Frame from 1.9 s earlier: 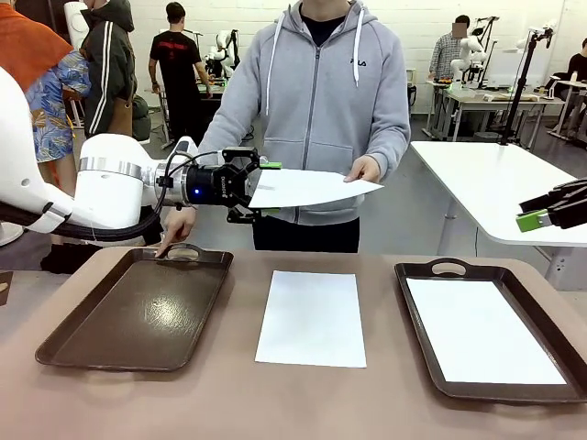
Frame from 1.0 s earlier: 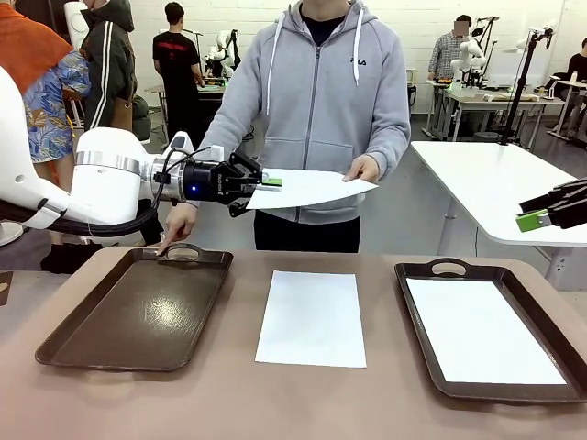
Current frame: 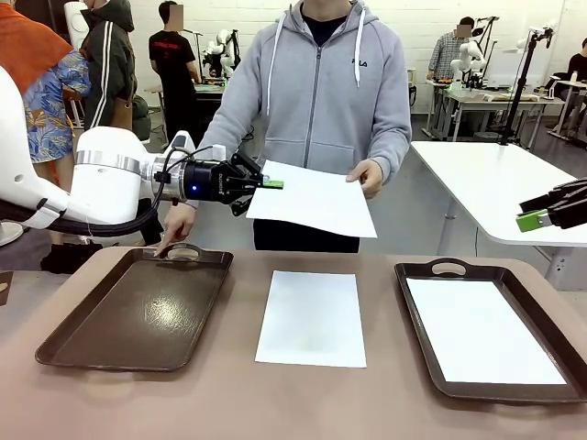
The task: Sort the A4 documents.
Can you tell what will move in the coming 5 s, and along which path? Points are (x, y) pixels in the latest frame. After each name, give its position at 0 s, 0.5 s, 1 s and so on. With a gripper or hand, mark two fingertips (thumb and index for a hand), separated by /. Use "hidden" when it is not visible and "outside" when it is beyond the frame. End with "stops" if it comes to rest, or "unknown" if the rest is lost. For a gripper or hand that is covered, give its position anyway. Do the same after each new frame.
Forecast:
white A4 sheet: (312, 199) (302, 204) (292, 209) (291, 209) (283, 232) (238, 258) (203, 277) (182, 281) (166, 288) (159, 296) (159, 298)
hand on the right: (347, 180)/(358, 187) (347, 200)/(355, 207) (347, 221)/(352, 227) (362, 247)/(369, 253) stops
robot's left gripper: (283, 188)/(283, 189) (282, 189)/(282, 190) (282, 189)/(282, 190) (282, 189)/(282, 190) (272, 209)/(272, 209) (225, 232)/(225, 233) (192, 254)/(192, 254) (170, 264)/(170, 264) (143, 270)/(142, 270) (139, 279)/(138, 279) (139, 281)/(139, 281)

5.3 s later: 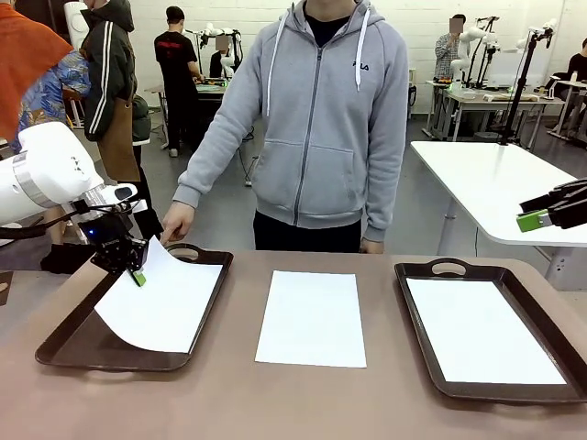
hand on the left: (182, 235)/(160, 246) (183, 231)/(166, 245) (212, 234)/(200, 246) (251, 242)/(244, 249) (249, 244)/(242, 249) (249, 244)/(242, 249) (252, 244)/(244, 249) stops
robot's left gripper: (143, 283)/(135, 285) (144, 279)/(118, 283) (143, 271)/(108, 276) (144, 269)/(109, 275) (144, 269)/(109, 275) (144, 269)/(109, 275) (150, 264)/(115, 269) (136, 187)/(102, 185) (119, 164)/(92, 156) (129, 179)/(106, 172) (132, 195)/(108, 188)

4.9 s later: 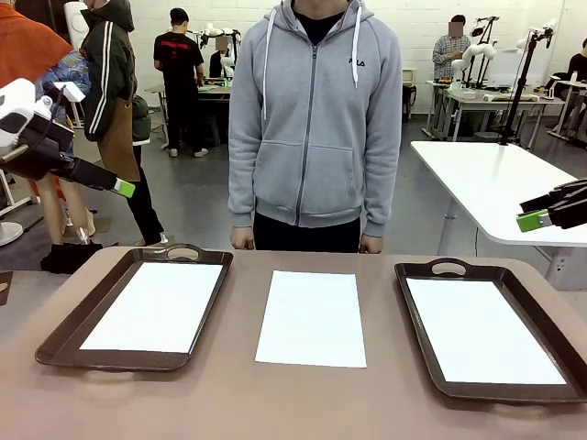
white A4 sheet: (313, 318) (313, 318) (313, 318) (313, 309) (315, 287) (316, 265) (317, 245) (319, 227) (320, 213) (323, 206) (329, 203)
hand on the left: (252, 246)/(245, 249) (259, 245)/(253, 250) (265, 248)/(258, 260) (269, 247)/(264, 261) (273, 238)/(273, 245) (277, 228)/(282, 229) (283, 217)/(288, 217) (289, 205)/(290, 207) (282, 202)/(283, 208) (239, 216)/(233, 228) (184, 234)/(156, 249)
hand on the right: (360, 249)/(367, 254) (358, 250)/(365, 255) (362, 246)/(367, 262) (363, 238)/(366, 265) (359, 229)/(360, 257) (355, 220)/(355, 249) (354, 213)/(356, 235) (355, 207)/(362, 218) (356, 202)/(366, 207) (357, 199)/(367, 203) (360, 197)/(370, 201)
robot's left gripper: (130, 191)/(105, 184) (140, 203)/(117, 196) stops

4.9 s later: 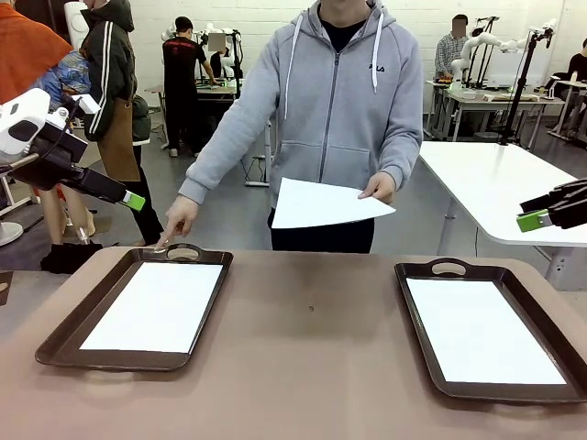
white A4 sheet: (327, 203) (337, 203) (317, 200) (313, 198) (313, 200) (314, 200) (316, 200) (317, 201) (323, 203) stops
hand on the left: (184, 234)/(157, 248) (183, 235)/(154, 251) (175, 240)/(147, 257) (171, 241)/(140, 257) (170, 242)/(138, 259) (170, 243)/(138, 261) (171, 244)/(140, 261) (172, 245)/(141, 262) (174, 246)/(145, 263) stops
hand on the right: (359, 197)/(369, 202) (363, 195)/(374, 200) (349, 192)/(360, 198) (346, 192)/(357, 197) (345, 192)/(356, 197) (346, 192)/(357, 197) (346, 192)/(357, 197) (347, 192)/(358, 197) (350, 194)/(361, 199) stops
robot's left gripper: (139, 204)/(117, 197) (139, 204)/(117, 197) (139, 204)/(117, 197) (157, 197)/(133, 201) (208, 196)/(184, 215) (235, 173)/(222, 207) (261, 180)/(249, 216) (277, 182)/(268, 221) (287, 169)/(283, 210) (292, 172)/(288, 213) (298, 179)/(296, 207)

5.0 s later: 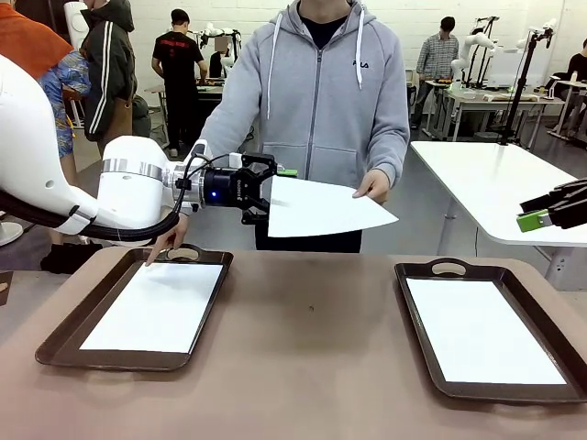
white A4 sheet: (326, 207) (326, 206) (325, 205) (323, 212) (321, 218) (318, 222) (306, 226) (276, 232) (227, 251) (186, 268) (176, 275)
hand on the left: (176, 247)/(147, 266) (175, 247)/(145, 266) (175, 246)/(145, 264) (176, 246)/(147, 263) (178, 246)/(150, 264) (178, 246)/(149, 265) (177, 247)/(148, 266) (178, 244)/(150, 263) (181, 237)/(155, 254) (184, 231)/(160, 247) (185, 229)/(163, 243)
hand on the right: (353, 196)/(363, 201) (352, 195)/(363, 200) (351, 194)/(362, 198) (353, 190)/(363, 195) (356, 185)/(364, 192) (358, 186)/(364, 193) (353, 205)/(360, 211) (347, 236)/(354, 240) (353, 243)/(359, 247) (358, 248)/(364, 253) (361, 247)/(366, 252)
robot's left gripper: (298, 179)/(296, 207) (297, 190)/(296, 196) (295, 192)/(295, 192) (295, 194)/(295, 194) (295, 194)/(295, 194) (295, 194)/(295, 194) (295, 194)/(295, 194) (290, 198)/(290, 198) (231, 211)/(231, 211) (186, 237)/(186, 237) (178, 243)/(178, 243)

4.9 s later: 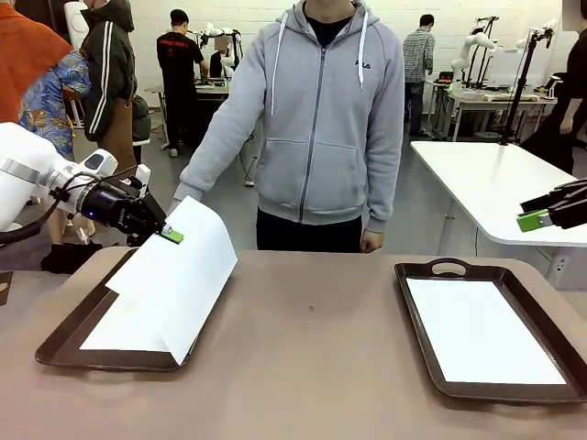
white A4 sheet: (178, 273) (168, 284) (158, 293) (157, 298) (162, 302) (157, 303) (153, 304) stops
hand on the left: (185, 229)/(162, 244) (186, 229)/(165, 240) (187, 229)/(165, 238) (185, 229)/(163, 238) (184, 229)/(162, 240) (184, 230)/(157, 245) (184, 230)/(153, 249) (213, 229)/(192, 242) (242, 227)/(230, 236) (256, 230)/(248, 236) (259, 236)/(251, 242)
robot's left gripper: (180, 241)/(180, 242) (171, 256)/(171, 256) (155, 265)/(155, 265) (147, 273)/(147, 273) (148, 280)/(147, 280) (135, 285)/(135, 285) (137, 288)/(128, 290) (141, 284)/(115, 289) (142, 277)/(106, 283) (143, 271)/(106, 278) (143, 272)/(106, 279)

